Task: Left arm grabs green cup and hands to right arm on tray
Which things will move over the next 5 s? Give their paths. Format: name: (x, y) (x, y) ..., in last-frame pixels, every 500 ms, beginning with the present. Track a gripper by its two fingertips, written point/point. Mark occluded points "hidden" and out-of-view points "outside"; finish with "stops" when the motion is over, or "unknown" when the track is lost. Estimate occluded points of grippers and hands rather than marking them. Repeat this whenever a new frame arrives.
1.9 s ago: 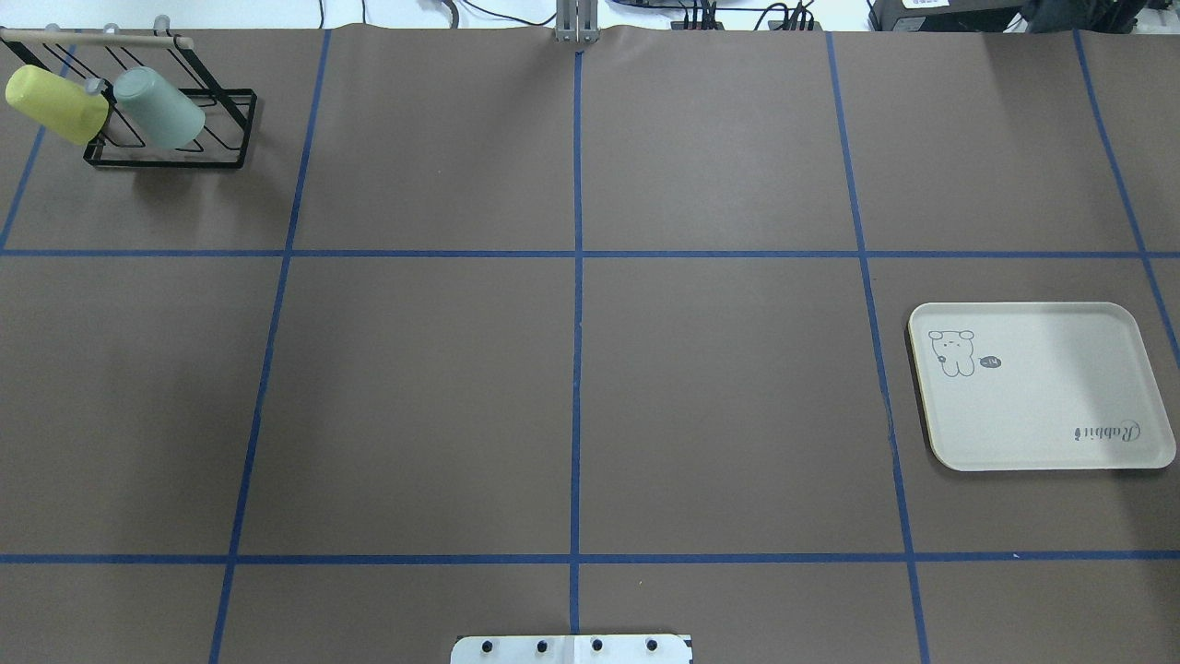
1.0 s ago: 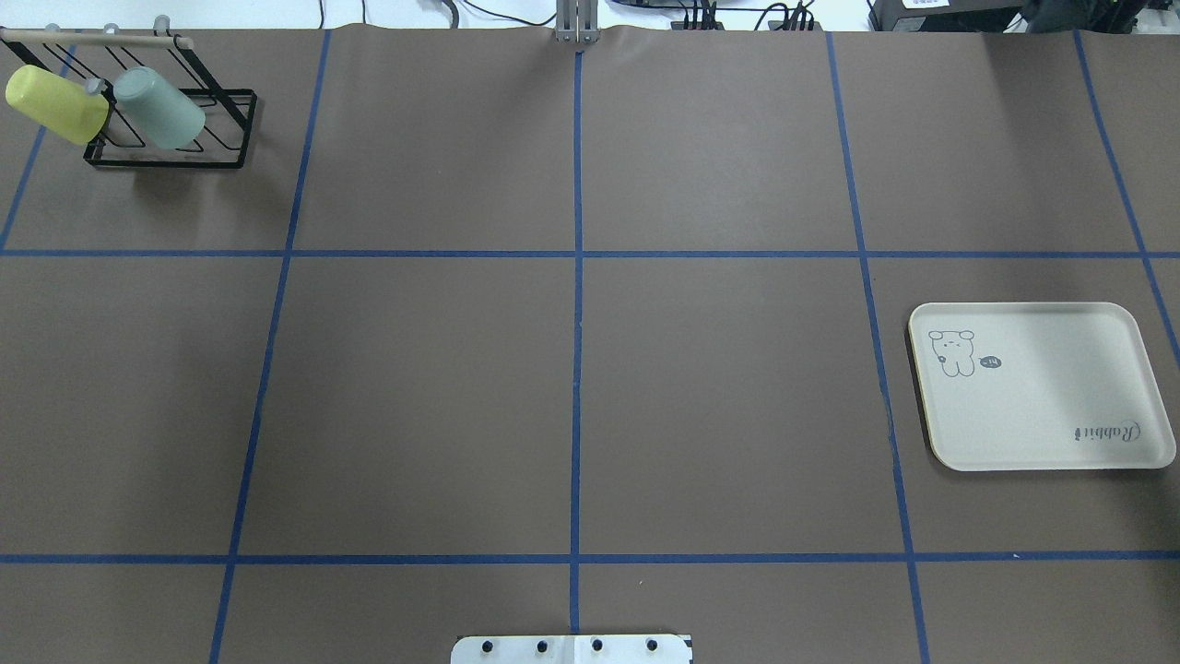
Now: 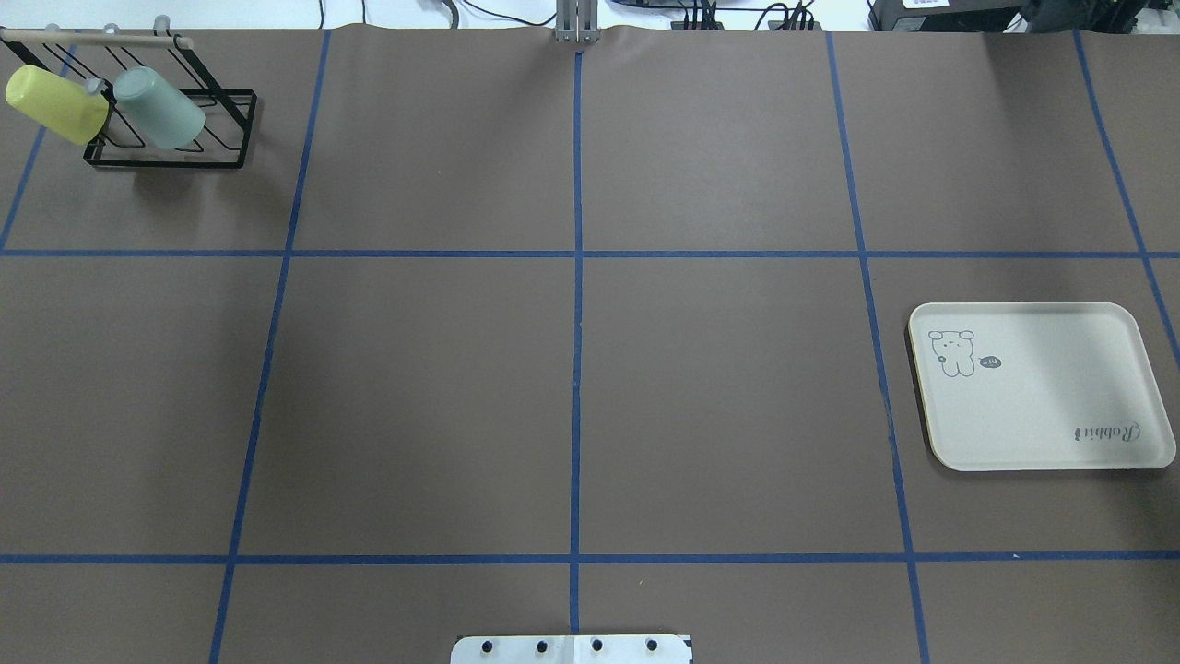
robot's left gripper: outside (12, 36)/(71, 65) (75, 51)/(133, 68) (112, 61)/(170, 71) (118, 60)/(176, 70) (128, 76)/(184, 87) (131, 83)/(185, 97) (129, 83)/(183, 98) (129, 82)/(181, 97) (133, 75)/(174, 87) (131, 65)/(170, 77)

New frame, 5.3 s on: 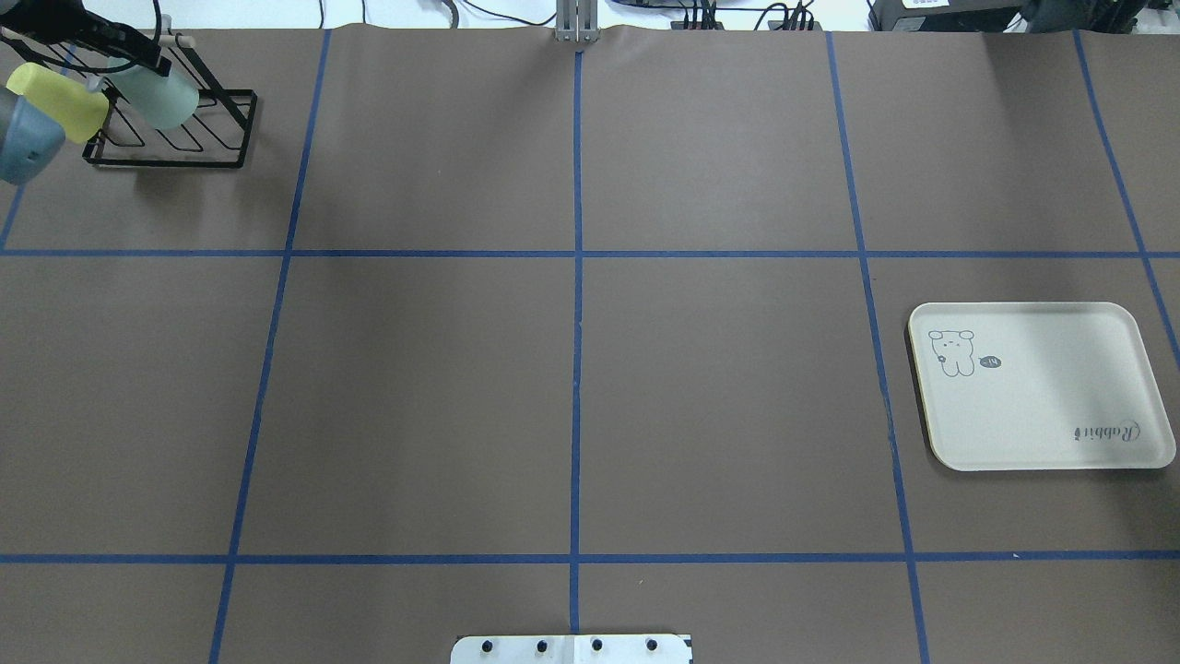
pale green cup: (153, 89) (134, 66) (107, 56) (87, 31) (125, 24) (166, 19) (258, 51) (359, 86) (436, 109) (478, 130) (502, 161)
robot's left gripper: (128, 54)/(167, 66) (104, 22)/(144, 34) (86, 27)/(123, 37) outside outside outside (201, 15)/outside (328, 79)/(355, 33) (412, 109)/(435, 49) (439, 128)/(461, 61) (474, 171)/(497, 104)
robot's right gripper: outside outside outside outside outside (1080, 82)/(1124, 101) (915, 72)/(955, 106) (814, 96)/(837, 141) (772, 122)/(777, 170) (694, 176)/(676, 225) (643, 189)/(622, 242)

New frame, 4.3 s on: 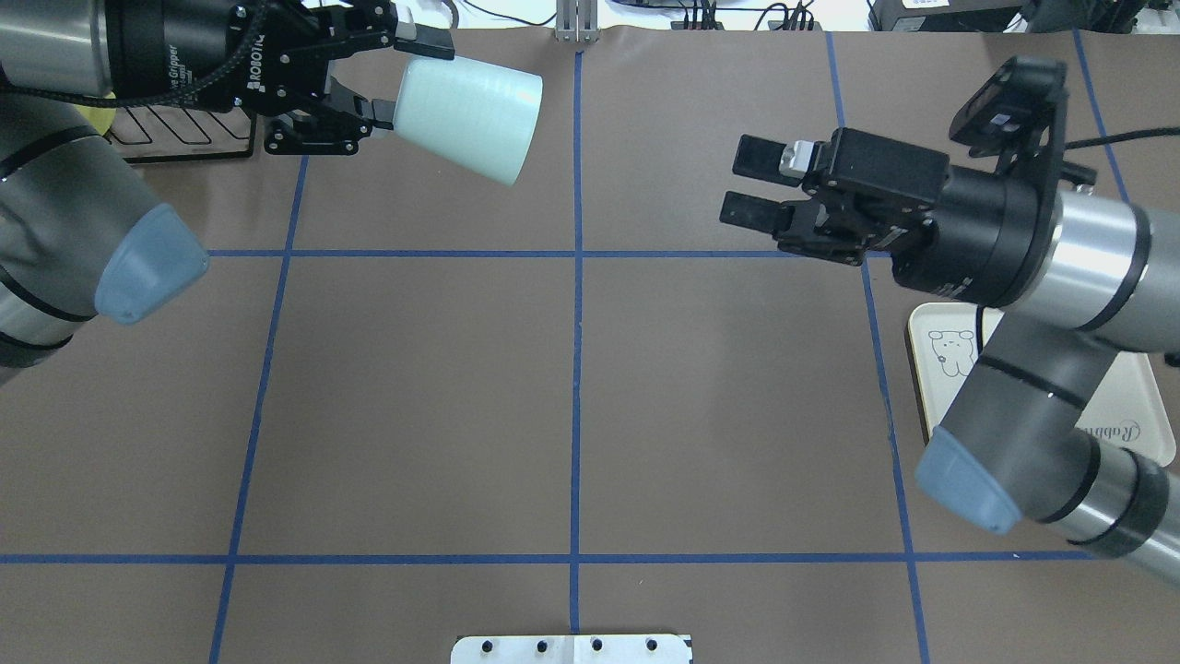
pale green cup: (468, 118) (492, 149) (516, 180) (537, 204) (556, 227) (570, 244) (573, 248) (572, 249) (576, 244) (581, 252) (596, 242)
robot's left gripper: (431, 119)/(453, 54) (461, 151)/(484, 84) (481, 188)/(505, 117) (486, 205)/(509, 131) (503, 227)/(527, 156) (530, 248)/(553, 179) (532, 250)/(555, 181) (531, 250)/(554, 181) (530, 250)/(554, 180) (518, 262)/(551, 159) (507, 260)/(539, 159)
robot's right gripper: (731, 149)/(721, 198) (655, 193)/(634, 245) (632, 183)/(610, 238) (630, 180)/(609, 236) (630, 172)/(607, 229) (625, 169)/(604, 223) (618, 172)/(599, 222) (597, 197)/(587, 231) (592, 202)/(584, 231) (582, 218)/(581, 221) (588, 217)/(587, 220)

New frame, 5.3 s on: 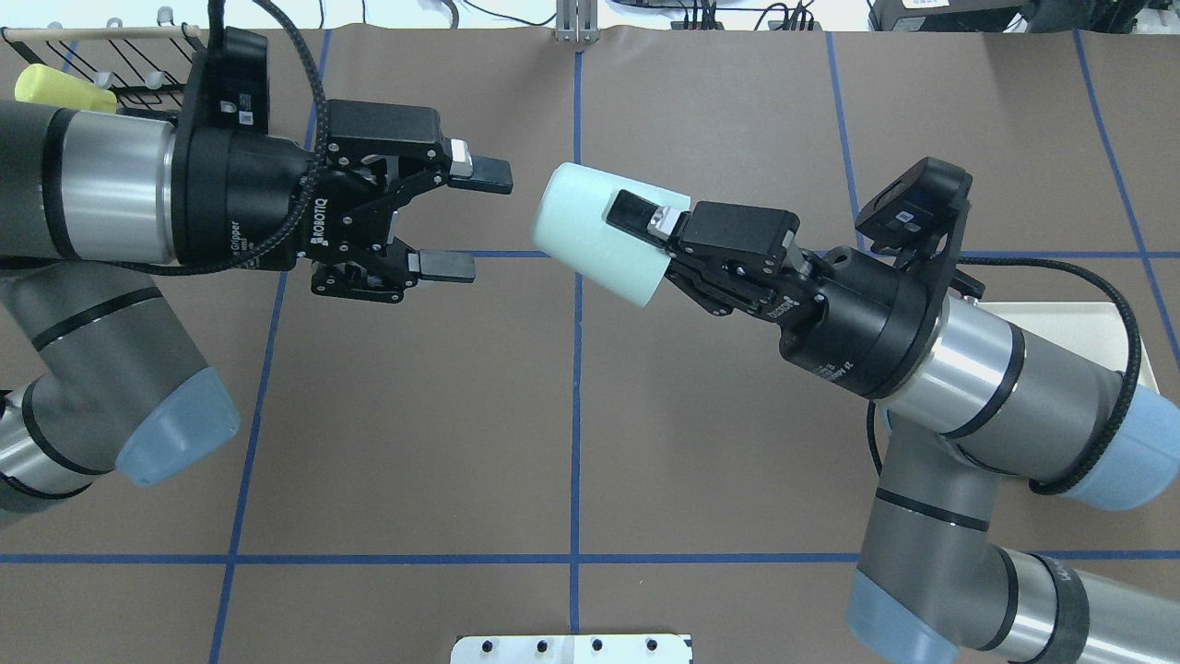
pale green cup: (610, 232) (686, 199) (780, 191) (913, 232) (1046, 274) (1120, 323) (1157, 353) (1112, 360) (1064, 359) (1036, 357) (1036, 356)
robot's left gripper: (480, 265)/(513, 183) (457, 267)/(492, 201) (362, 236)/(406, 200) (210, 190)/(271, 187) outside/(59, 231) outside outside outside outside stops
robot's right gripper: (604, 203)/(603, 206) (647, 164)/(649, 166) (749, 152)/(752, 154) (886, 185)/(890, 186) (1014, 269)/(1018, 269) (1111, 332)/(1115, 332) (1132, 358)/(1135, 358) (1084, 366)/(1088, 366) (1021, 357)/(1025, 357) (999, 346)/(1045, 342) (1054, 310)/(1128, 299)

